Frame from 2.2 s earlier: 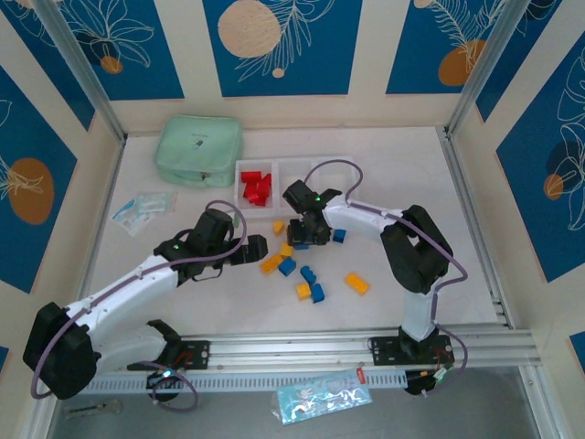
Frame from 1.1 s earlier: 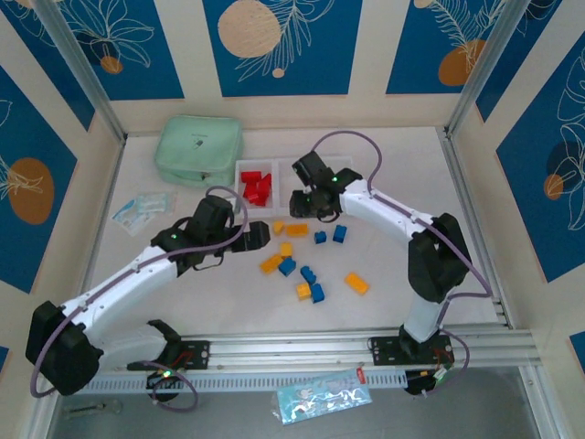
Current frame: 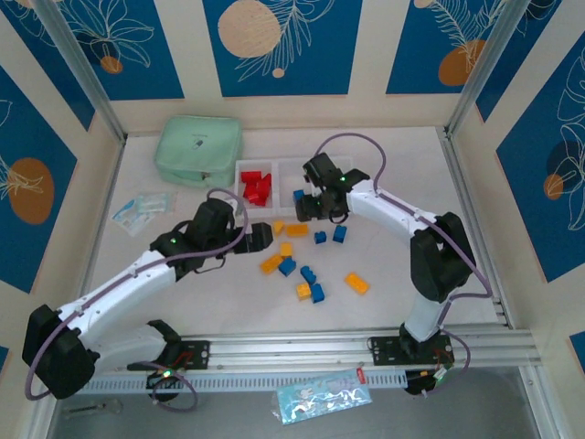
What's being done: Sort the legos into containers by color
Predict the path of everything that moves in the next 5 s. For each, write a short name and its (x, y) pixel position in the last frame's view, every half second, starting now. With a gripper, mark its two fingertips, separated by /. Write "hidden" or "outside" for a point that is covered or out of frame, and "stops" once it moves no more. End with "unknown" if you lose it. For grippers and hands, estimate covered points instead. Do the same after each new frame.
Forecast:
small blue lego brick: (320, 237) (320, 237) (320, 237) (318, 237) hidden hidden (289, 181) stops
blue lego brick: (339, 234) (339, 234) (339, 234) (339, 234) (339, 234) (339, 234) (339, 234) (339, 234) (339, 234) (331, 229) (313, 213)
robot's left gripper: (239, 237)/(269, 234) (251, 248)/(279, 246) (250, 249)/(279, 246) (248, 248)/(278, 245) (235, 231)/(265, 226) (230, 228)/(260, 223) (248, 238)/(276, 236) (262, 247)/(291, 246) (262, 246)/(290, 244) (260, 245)/(289, 244) (245, 229)/(275, 226)
robot's right gripper: (305, 214)/(325, 211) (311, 234)/(328, 229) (314, 236)/(327, 232) (315, 235)/(324, 232) (288, 191)/(298, 188) (288, 185)/(303, 180) (330, 212)/(353, 211) (331, 229)/(355, 232) (332, 227)/(347, 228) (332, 229)/(342, 229) (303, 189)/(314, 188)

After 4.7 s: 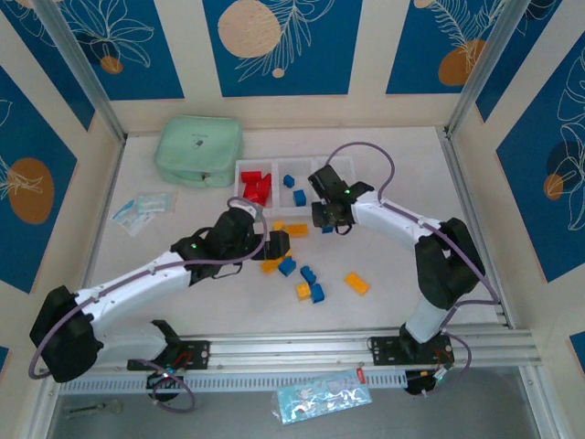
blue lego brick: (326, 225) (303, 205) (285, 189) stops
blue lego brick: (308, 274) (308, 274) (308, 274) (308, 274) (308, 274) (308, 274) (307, 267) (303, 233) (300, 198) (300, 180) (301, 179)
robot's left gripper: (255, 241)/(285, 240) (239, 224)/(268, 220) (240, 225)/(269, 220) (246, 233)/(274, 229) (246, 253)/(274, 250) (241, 254)/(269, 250) (240, 255)/(269, 250) (244, 246)/(273, 242) (242, 224)/(272, 220) (241, 222)/(271, 217) (243, 229)/(272, 225)
robot's right gripper: (322, 218)/(333, 217) (293, 182)/(304, 180) (293, 175)/(308, 171) (306, 201)/(325, 196) (308, 263)/(330, 258) (305, 274)/(322, 270) (305, 271)/(313, 269) (306, 236)/(313, 235) (297, 186)/(304, 185) (295, 177)/(308, 175) (296, 198)/(312, 193)

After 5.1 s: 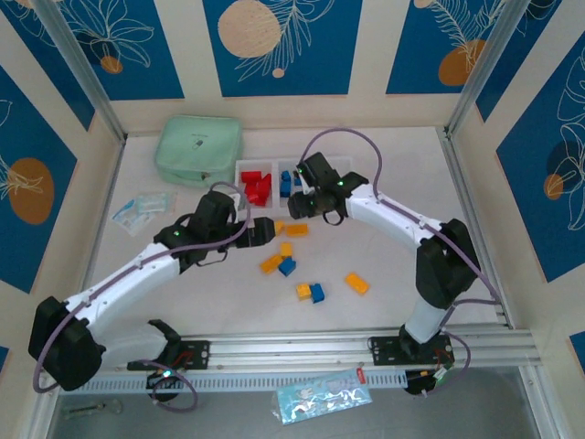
blue lego brick: (287, 266) (287, 266) hidden hidden hidden hidden (290, 191) (287, 201) stops
robot's left gripper: (242, 233)/(271, 229) (232, 255)/(261, 249) (227, 255)/(256, 248) (225, 256)/(255, 249) (228, 252)/(258, 246) (232, 232)/(262, 226) (229, 226)/(259, 219) (234, 227)/(263, 221) (243, 244)/(272, 241) (238, 264)/(267, 259) (237, 265)/(266, 258)
robot's right gripper: (297, 208)/(313, 204) (289, 258)/(306, 250) (284, 274)/(302, 263) (285, 268)/(296, 260) (290, 243)/(301, 237) (292, 191)/(304, 188) (286, 185)/(302, 181) (298, 188)/(316, 184) (312, 246)/(333, 240) (316, 290)/(338, 284) (310, 298)/(331, 293)

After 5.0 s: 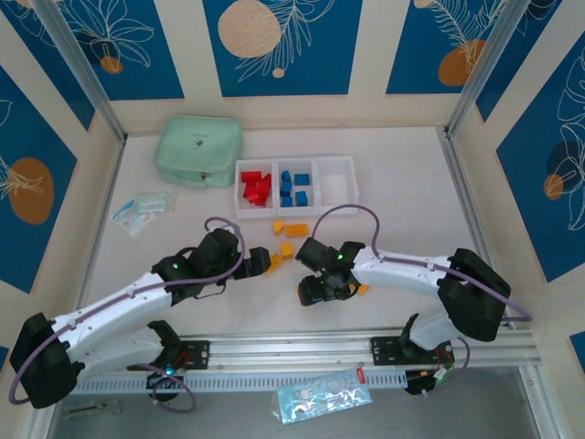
robot's left gripper: (237, 265)/(266, 258) (236, 265)/(265, 258) (238, 263)/(267, 257) (231, 243)/(261, 236) (224, 231)/(253, 222) (227, 227)/(256, 218) (239, 231)/(267, 224) (259, 248)/(287, 245) (260, 253)/(288, 249) stops
robot's right gripper: (309, 298)/(331, 293) (313, 296)/(327, 293) (322, 280)/(331, 279) (310, 220)/(319, 219) (289, 183)/(298, 182) (290, 179)/(305, 177) (309, 189)/(328, 186) (339, 249)/(362, 250) (339, 274)/(364, 276) (335, 287)/(359, 286) (345, 291)/(357, 290)

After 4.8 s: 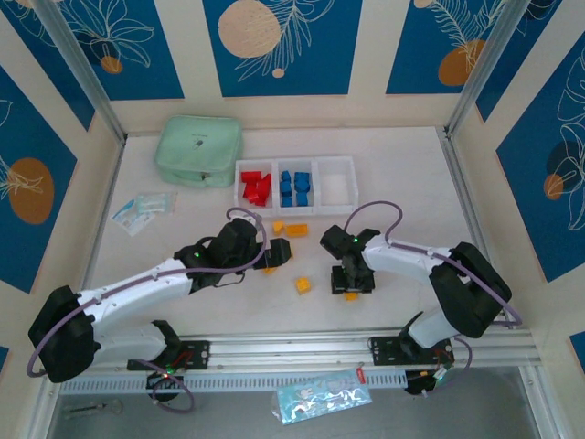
long yellow lego brick: (350, 288) (349, 282) (342, 227) (334, 192) (330, 185) stops
robot's left gripper: (258, 253)/(287, 249) (257, 253)/(285, 249) (252, 236)/(282, 233) (238, 228)/(268, 222) (237, 228)/(266, 221) (230, 240)/(258, 234) (223, 264)/(250, 255) (222, 266)/(250, 256) (222, 266)/(250, 257) (228, 260)/(255, 250) (244, 237)/(272, 229)
robot's right gripper: (342, 291)/(359, 290) (346, 288)/(355, 287) (338, 226)/(348, 226) (334, 182)/(344, 182) (329, 181)/(346, 181) (312, 218)/(333, 214) (294, 276)/(317, 267) (296, 287)/(314, 280) (300, 282)/(309, 278) (314, 251)/(323, 249) (328, 187)/(337, 187)

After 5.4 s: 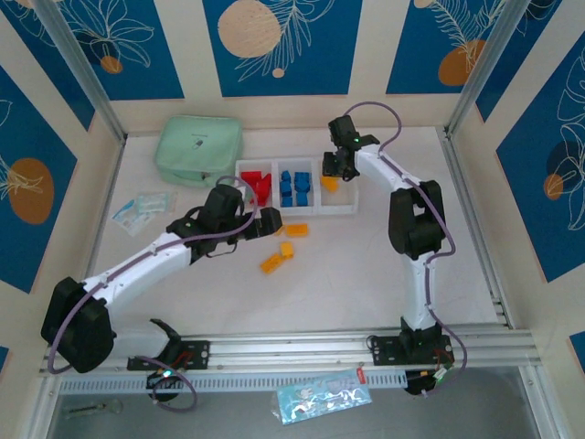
small yellow lego brick: (287, 250) (287, 250) (287, 250) (287, 250) (292, 245) (296, 240) (301, 235) hidden hidden hidden (343, 199)
robot's left gripper: (250, 227)/(277, 220) (250, 224)/(278, 218) (237, 229)/(265, 223) (222, 243)/(252, 236) (221, 243)/(251, 236) (221, 245)/(251, 237) (224, 243)/(254, 235) (239, 233)/(268, 226) (254, 223)/(283, 217) (255, 221)/(284, 215) (244, 225)/(273, 220)
robot's right gripper: (331, 171)/(342, 171) (328, 172)/(345, 171) (307, 209)/(328, 205) (288, 235)/(310, 230) (282, 246)/(301, 242) (287, 245)/(296, 243) (297, 229)/(306, 228) (327, 189)/(336, 189) (333, 169)/(342, 169) (331, 171)/(347, 171) (309, 200)/(328, 198)

